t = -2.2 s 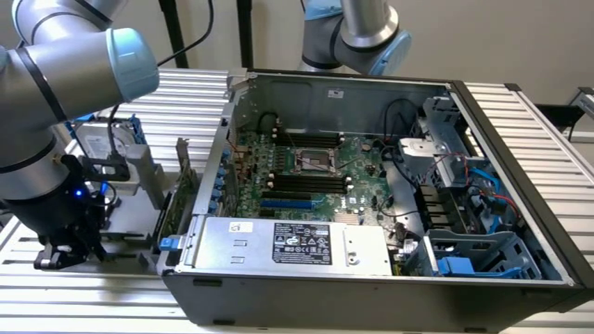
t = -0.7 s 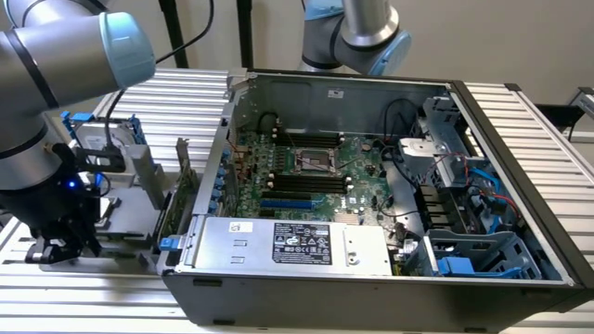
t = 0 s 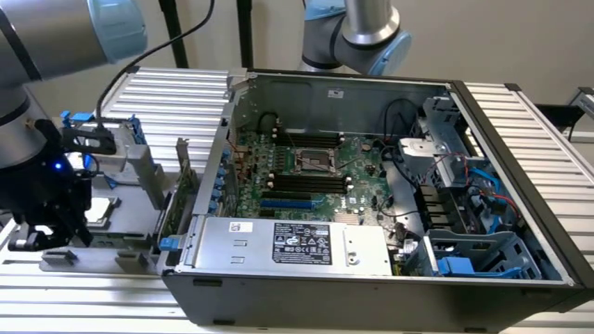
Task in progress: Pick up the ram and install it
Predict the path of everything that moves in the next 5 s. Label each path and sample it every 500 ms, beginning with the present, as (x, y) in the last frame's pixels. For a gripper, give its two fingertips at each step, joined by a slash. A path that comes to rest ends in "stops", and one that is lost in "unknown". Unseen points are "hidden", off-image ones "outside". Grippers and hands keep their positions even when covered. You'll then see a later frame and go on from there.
green RAM stick: (78, 240) (71, 232) (68, 223) (72, 213) (75, 203) (79, 192) (83, 182) (91, 169) (106, 160) (124, 155) (145, 153)
gripper: (83, 242)/(82, 245) (78, 234)/(76, 236) (75, 225)/(74, 227) (76, 215)/(74, 218) (79, 204)/(77, 207) (83, 192)/(81, 195) (88, 179)/(86, 182) (98, 166)/(96, 169) (115, 158)/(114, 160) (135, 154)/(134, 157) (157, 152)/(156, 155)

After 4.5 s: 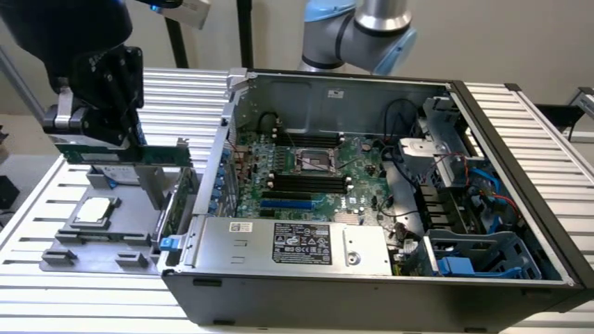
green RAM stick: (124, 155) (145, 153) (166, 151) (187, 148) (204, 144) (220, 138) (236, 133) (251, 128) (263, 127) (274, 126) (286, 126)
gripper: (135, 154)/(134, 157) (157, 152)/(156, 155) (178, 151)/(178, 153) (197, 148)/(197, 150) (214, 142)/(213, 144) (229, 135)/(229, 137) (244, 130)/(243, 132) (258, 127)/(258, 129) (272, 126)/(272, 128) (284, 126)/(284, 128) (294, 125)/(294, 127)

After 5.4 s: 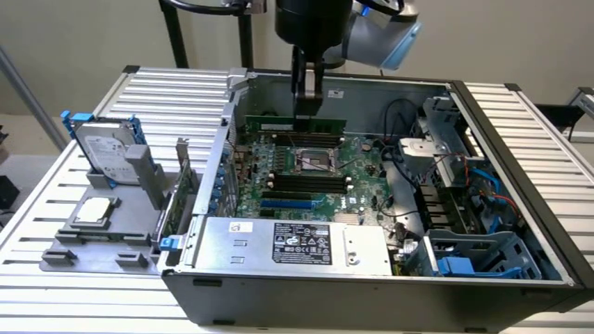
green RAM stick: (295, 125) (301, 126) (307, 127) (313, 128) (319, 129) (320, 129) (321, 128) (321, 128) (320, 129) (319, 131) (317, 134)
gripper: (301, 125)/(301, 126) (308, 124)/(308, 126) (314, 123)/(314, 125) (321, 125)/(321, 127) (324, 128)/(325, 129) (325, 128)/(326, 130) (325, 128)/(326, 129) (325, 128)/(326, 129) (325, 128)/(326, 129) (325, 129)/(325, 131) (321, 133)/(321, 135)

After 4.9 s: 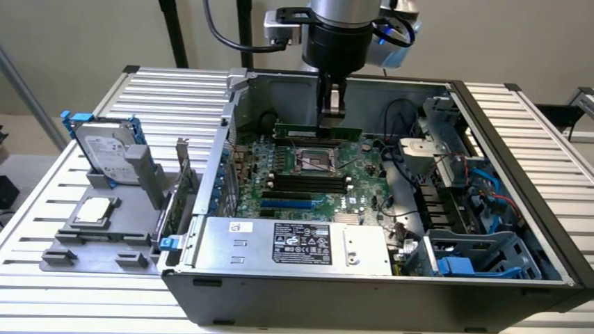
green RAM stick: (317, 133) (316, 137) (315, 141) (315, 146) (314, 151) (314, 156) (313, 161) (313, 165) (313, 169) (312, 172) (311, 176)
gripper: (321, 133)/(322, 134) (319, 137)/(319, 139) (318, 141)/(319, 143) (318, 146)/(318, 148) (318, 151)/(318, 153) (317, 156)/(317, 158) (317, 160)/(317, 162) (317, 165)/(317, 166) (317, 168)/(317, 170) (316, 172)/(316, 173) (316, 175)/(316, 176)

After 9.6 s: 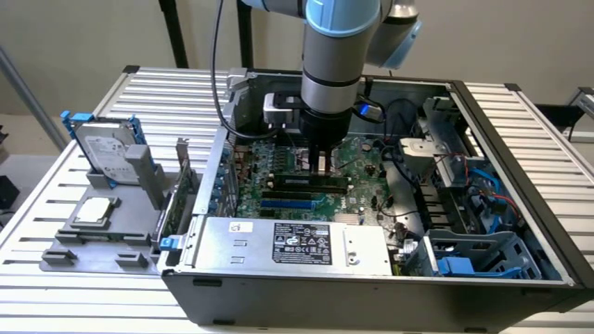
gripper: (314, 181)/(314, 183) (314, 181)/(314, 183) (314, 181)/(314, 183) (314, 182)/(314, 183) (314, 183)/(314, 184) (314, 183)/(314, 185) (314, 180)/(314, 185) (315, 172)/(315, 177) (316, 168)/(316, 173) stops

